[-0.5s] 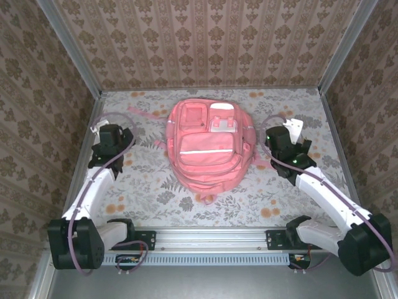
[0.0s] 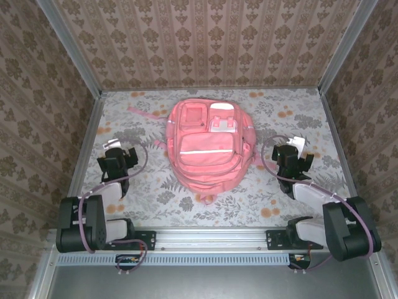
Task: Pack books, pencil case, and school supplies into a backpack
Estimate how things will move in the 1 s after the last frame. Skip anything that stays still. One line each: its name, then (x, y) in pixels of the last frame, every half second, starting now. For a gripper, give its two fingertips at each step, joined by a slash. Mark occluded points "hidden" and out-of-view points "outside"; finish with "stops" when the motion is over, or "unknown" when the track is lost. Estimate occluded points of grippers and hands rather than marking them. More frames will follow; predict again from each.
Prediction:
robot's left gripper: (105, 156)/(127, 149) (115, 147)/(136, 144) (115, 142)/(136, 139)
robot's right gripper: (284, 146)/(307, 153) (274, 135)/(297, 138) (272, 137)/(294, 140)

